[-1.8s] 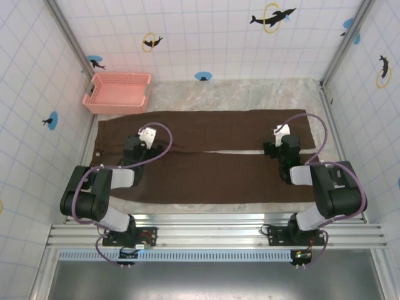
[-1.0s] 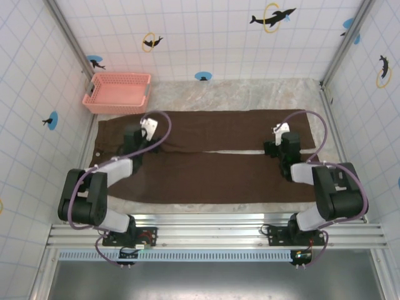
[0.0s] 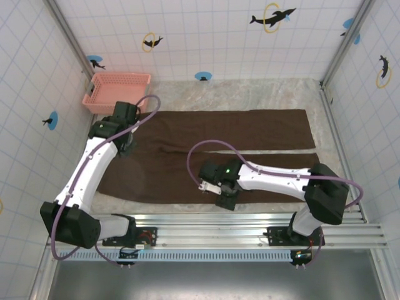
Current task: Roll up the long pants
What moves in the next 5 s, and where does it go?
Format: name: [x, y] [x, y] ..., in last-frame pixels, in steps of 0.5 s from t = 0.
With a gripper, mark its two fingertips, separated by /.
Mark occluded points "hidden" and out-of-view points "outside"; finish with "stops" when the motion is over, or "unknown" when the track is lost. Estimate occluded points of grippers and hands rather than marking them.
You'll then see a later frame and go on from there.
brown long pants: [206, 157] [206, 158] [206, 155] [206, 151] [206, 149] [206, 148] [206, 147] stops
left gripper: [112, 149]/[131, 154] [111, 152]/[131, 157] [127, 159]/[142, 171] [145, 166]/[156, 185] [154, 169]/[163, 189] [153, 162]/[164, 180] [152, 155]/[165, 171] [160, 162]/[172, 179] [161, 166]/[172, 182] [162, 168]/[172, 182] [161, 178]/[170, 186]
right gripper: [225, 208]/[234, 191] [225, 209]/[230, 199] [227, 192]/[230, 187] [228, 173]/[231, 172] [229, 168]/[232, 167] [232, 163]/[234, 162] [234, 159]/[237, 158] [236, 150]/[238, 150] [232, 145]/[235, 145] [232, 141]/[234, 142] [232, 140]/[235, 140]

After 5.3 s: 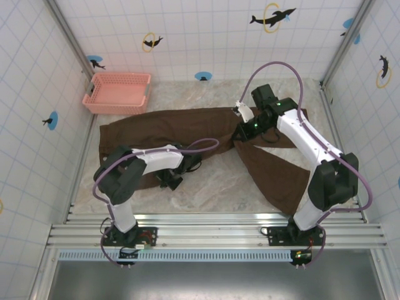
brown long pants: [206, 144] [207, 142] [209, 140] [208, 136] [209, 134] [209, 134] [209, 134] [209, 134] [208, 131] [205, 129] [204, 129]
left gripper: [161, 184]/[168, 189] [154, 166]/[157, 168] [141, 134]/[144, 135] [142, 116]/[145, 117] [135, 111]/[144, 114] [123, 111]/[142, 120] [115, 126]/[133, 136] [113, 131]/[130, 140] [110, 133]/[127, 142] [104, 133]/[120, 141] [103, 131]/[118, 138]
right gripper: [233, 139]/[235, 139] [234, 142]/[236, 142] [235, 144]/[238, 144] [228, 119]/[231, 120] [231, 113]/[241, 112] [234, 124]/[254, 122] [229, 169]/[249, 162] [222, 187]/[240, 179] [249, 159]/[255, 157] [283, 122]/[287, 122] [294, 109]/[298, 110]

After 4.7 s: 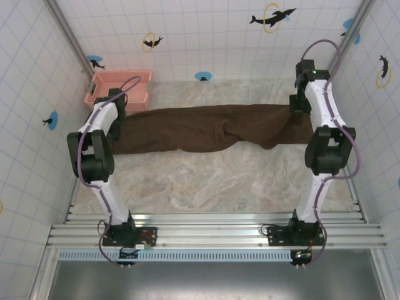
brown long pants: [204, 129] [204, 129] [204, 129] [204, 129] [203, 136] [204, 142] [203, 142] [201, 142] [198, 140] [195, 138] [195, 138]
left gripper: [101, 133]/[116, 140] [103, 130]/[118, 136] [106, 128]/[121, 132] [108, 126]/[123, 129] [107, 133]/[115, 135] [105, 139]/[109, 140] [102, 136]/[106, 138] [98, 134]/[102, 136] [98, 131]/[101, 132] [99, 125]/[103, 126] [98, 123]/[106, 125]
right gripper: [295, 111]/[298, 111] [293, 109]/[297, 109] [292, 107]/[296, 107] [288, 105]/[298, 106] [300, 113]/[305, 114] [310, 120]/[314, 121] [308, 118]/[311, 119] [302, 116]/[305, 117] [299, 115]/[302, 116] [298, 113]/[305, 115] [300, 110]/[317, 115]

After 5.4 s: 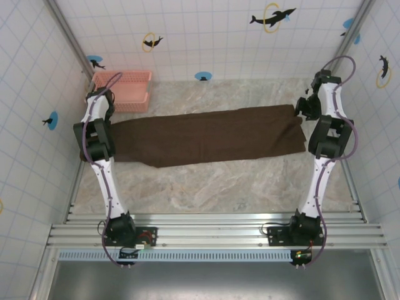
brown long pants: [195, 138] [195, 138] [195, 135] [195, 132] [196, 130] [197, 130] [197, 130] [209, 133] [225, 137] [233, 138] [228, 137]
left gripper: [100, 124]/[108, 126] [102, 125]/[109, 127] [103, 125]/[109, 127] [103, 126]/[109, 128] [102, 126]/[110, 128] [109, 126]/[123, 129] [133, 125]/[149, 128] [158, 127]/[175, 130] [182, 130]/[200, 132] [184, 128]/[202, 128] [150, 116]/[173, 113]
right gripper: [296, 114]/[311, 120] [294, 116]/[302, 119] [297, 103]/[300, 105] [293, 94]/[299, 100] [284, 91]/[296, 102] [308, 94]/[322, 106] [301, 110]/[314, 119] [309, 114]/[318, 121] [324, 116]/[329, 120] [310, 112]/[312, 115] [252, 100]/[254, 103]

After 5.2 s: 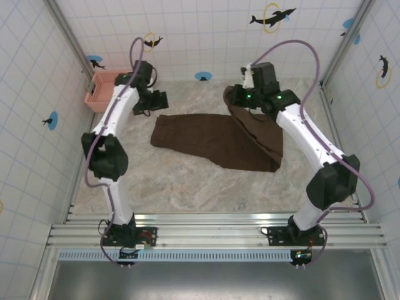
brown long pants: [226, 137] [220, 138] [214, 138] [211, 139] [211, 139] [213, 138] [215, 137] [210, 137] [206, 137] stops
left gripper: [137, 112]/[161, 107] [130, 122]/[155, 118] [123, 132]/[149, 129] [140, 134]/[166, 133] [156, 141]/[181, 141] [159, 140]/[184, 140] [169, 127]/[193, 125] [168, 120]/[191, 114] [148, 117]/[173, 114] [128, 129]/[156, 131] [125, 141]/[152, 144]
right gripper: [229, 96]/[231, 99] [209, 102]/[216, 106] [188, 109]/[202, 113] [227, 119]/[245, 123] [256, 132]/[273, 133] [256, 138]/[268, 139] [247, 157]/[258, 158] [218, 164]/[236, 164] [209, 177]/[225, 168] [216, 189]/[223, 176] [214, 184]/[217, 179]

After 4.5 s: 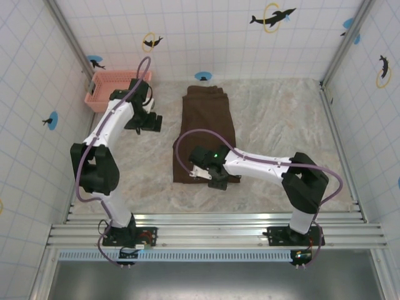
brown long pants: [206, 137] [206, 137] [199, 141] [198, 140] [198, 139] [199, 137] stops
left gripper: [128, 129]/[156, 131] [125, 141]/[152, 144] [127, 146]/[155, 150] [135, 146]/[163, 154] [148, 151]/[175, 160] [154, 152]/[179, 162] [155, 152]/[180, 162] [155, 152]/[180, 162] [155, 151]/[180, 162] stops
right gripper: [216, 189]/[223, 176] [214, 184]/[217, 179] [202, 178]/[204, 178] [197, 165]/[200, 165] [196, 162]/[199, 163] [209, 151]/[213, 151] [214, 153]/[218, 152] [217, 158]/[220, 157] [219, 164]/[222, 162] [213, 169]/[216, 165] [205, 175]/[209, 168]

